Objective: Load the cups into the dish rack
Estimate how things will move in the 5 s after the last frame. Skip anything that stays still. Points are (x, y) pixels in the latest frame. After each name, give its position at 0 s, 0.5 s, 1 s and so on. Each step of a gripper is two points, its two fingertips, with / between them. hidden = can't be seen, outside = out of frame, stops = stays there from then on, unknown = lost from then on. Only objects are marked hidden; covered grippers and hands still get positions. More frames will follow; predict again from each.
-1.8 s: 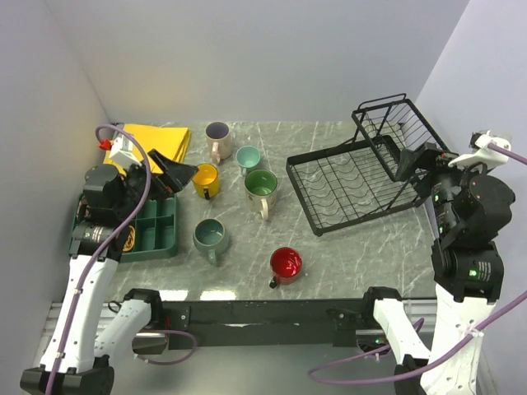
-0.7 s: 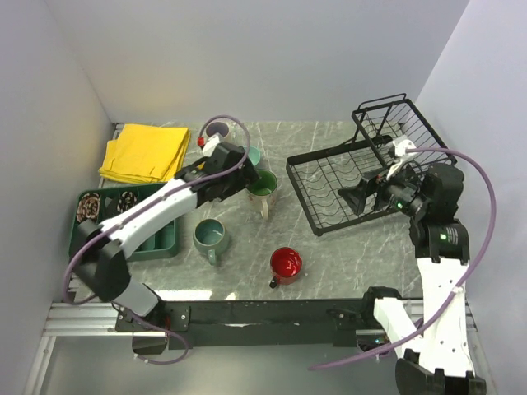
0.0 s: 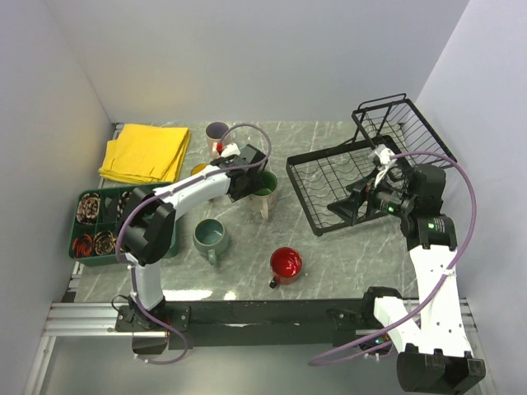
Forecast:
cream floral mug with green interior: (261, 192) (263, 194) (267, 166) (272, 137) (276, 123) (279, 119) (286, 122) (299, 131) (315, 140) (323, 150) (322, 155)
robot's left gripper: (239, 196)/(255, 188) (246, 194)/(247, 194) (249, 178)/(251, 177) (262, 138)/(262, 136) (271, 136)/(271, 135) (275, 133)/(275, 132) (281, 136)/(282, 131) (262, 162)/(266, 144) (219, 187)/(227, 174) (211, 198)/(222, 186) (212, 199)/(223, 188)
robot's right gripper: (328, 205)/(344, 188) (326, 206)/(342, 189) (305, 214)/(310, 199) (286, 177)/(291, 175) (274, 149)/(275, 155) (275, 148)/(274, 153) (280, 151)/(280, 152) (293, 159)/(293, 160) (311, 164)/(313, 164) (324, 177)/(327, 176) (325, 177)/(328, 176)

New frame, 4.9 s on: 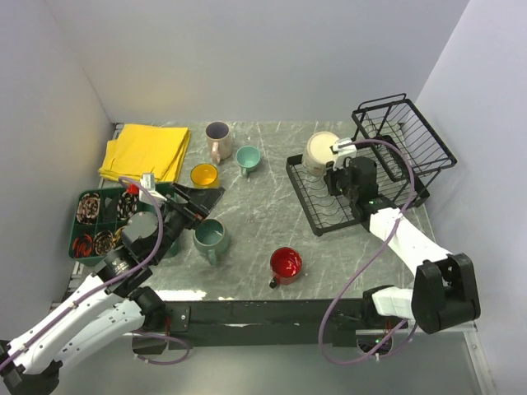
cream floral mug with green interior: (322, 155) (322, 160) (326, 160) (333, 159) (333, 159) (333, 159) (336, 158) (346, 155) (357, 152) (363, 151) (365, 150)
robot's left gripper: (212, 199)/(223, 188) (212, 203)/(224, 192) (209, 203)/(221, 191) (209, 203)/(221, 192) (207, 205)/(220, 194) (214, 208)/(230, 200) (210, 208)/(226, 201) stops
robot's right gripper: (325, 177)/(328, 176) (326, 181)/(329, 180) (332, 181)/(335, 180) (327, 172)/(343, 169) (320, 162)/(344, 153) (306, 160)/(308, 159) (320, 163)/(320, 163) (335, 161)/(335, 161) (350, 156)/(351, 156) (339, 157)/(340, 156) (354, 175)/(354, 174)

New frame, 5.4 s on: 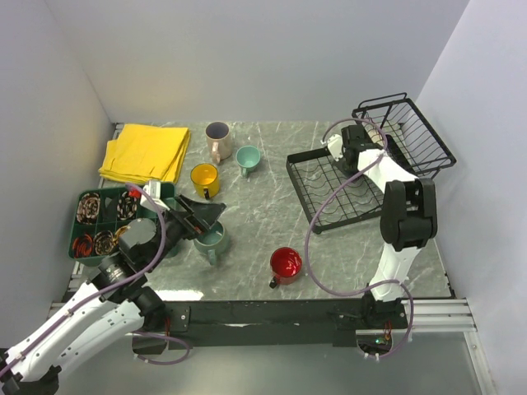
yellow mug with black handle: (206, 180) (206, 180) (206, 180) (206, 180) (206, 180) (207, 181) (213, 174) (237, 153) (271, 126) (279, 124) (285, 123)
robot's left gripper: (208, 211)/(224, 204) (207, 212)/(223, 205) (201, 200)/(223, 190) (182, 181)/(204, 166) (187, 185)/(203, 176) (191, 187)/(198, 184) (196, 185)/(197, 185) (236, 157)/(237, 156) (269, 133)/(269, 132) (281, 131)/(280, 130) (284, 132)/(283, 131)
robot's right gripper: (356, 179)/(357, 178) (364, 167)/(365, 167) (330, 170)/(334, 166) (319, 194)/(335, 177) (321, 200)/(333, 183) (320, 201)/(332, 184) (319, 205)/(329, 188) (287, 197)/(289, 183) (277, 165)/(279, 165) (276, 152)/(276, 155) (276, 148)/(276, 148)

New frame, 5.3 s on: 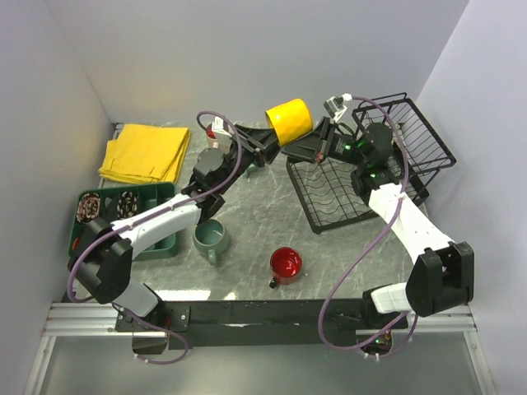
yellow mug with black handle: (289, 123) (305, 133) (315, 147) (318, 158) (328, 159) (332, 160) (333, 160) (333, 160) (334, 160) (344, 157) (349, 156)
robot's left gripper: (287, 137)/(286, 129) (262, 159)/(268, 146) (204, 184)/(220, 177) (196, 203)/(213, 194) (194, 207)/(212, 198) (195, 207)/(213, 198) (194, 208)/(212, 199) (192, 208)/(209, 199) (191, 209)/(208, 200) (190, 210)/(207, 201) (200, 208)/(220, 200)
robot's right gripper: (281, 147)/(281, 148) (300, 154)/(301, 154) (316, 166)/(319, 165) (324, 176)/(327, 175) (333, 176)/(336, 175) (335, 176)/(339, 175) (333, 170)/(347, 166) (327, 165)/(333, 161) (321, 165)/(324, 163) (330, 164)/(335, 162) (318, 164)/(325, 159)

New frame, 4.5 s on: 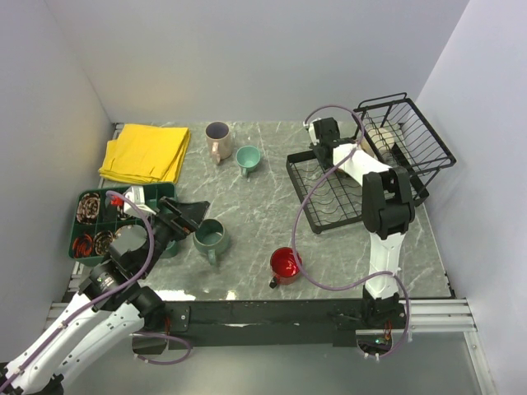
pink mug with purple interior: (218, 141) (218, 141) (218, 141) (218, 141) (218, 141) (219, 143) (219, 129) (219, 110) (252, 112) (274, 119) (283, 116)
robot's left gripper: (190, 210)/(207, 202) (202, 207)/(223, 199) (200, 161)/(223, 150) (201, 139)/(220, 129) (200, 141)/(214, 134) (207, 144)/(210, 143) (202, 146)/(204, 144) (212, 113)/(212, 111) (252, 115)/(251, 113) (273, 124)/(273, 122) (282, 122)/(281, 120)
robot's right gripper: (330, 164)/(335, 161) (317, 163)/(325, 158) (314, 182)/(324, 172) (313, 195)/(320, 184) (314, 195)/(321, 184) (316, 195)/(322, 184) (311, 199)/(316, 188) (278, 183)/(283, 168) (262, 146)/(264, 143) (267, 145)/(268, 147) (275, 144)/(275, 144)

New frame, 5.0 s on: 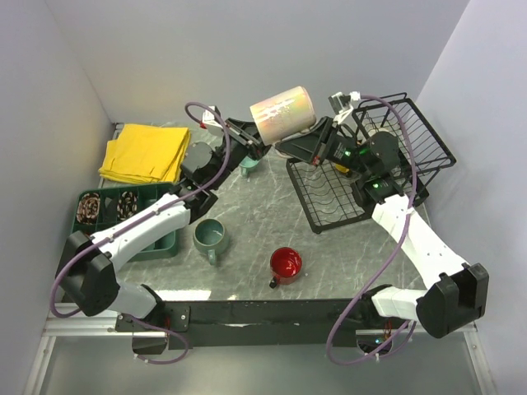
pink mug with purple interior: (283, 116) (296, 127) (315, 136) (318, 150) (324, 158) stops
robot's left gripper: (283, 123)/(282, 121) (284, 136)/(283, 121) (251, 160)/(254, 145) (230, 187)/(243, 178) (219, 207)/(234, 199) (212, 211)/(229, 203) (210, 213)/(226, 204) (208, 214)/(225, 206) (206, 219)/(223, 211) (201, 226)/(219, 216) (204, 237)/(226, 226)
robot's right gripper: (276, 144)/(276, 144) (291, 152)/(291, 152) (308, 159)/(309, 159) (313, 173)/(316, 172) (322, 178)/(325, 178) (325, 182)/(328, 181) (326, 175)/(331, 174) (326, 175)/(330, 174) (320, 170)/(336, 167) (320, 161)/(339, 155) (312, 195)/(327, 177)

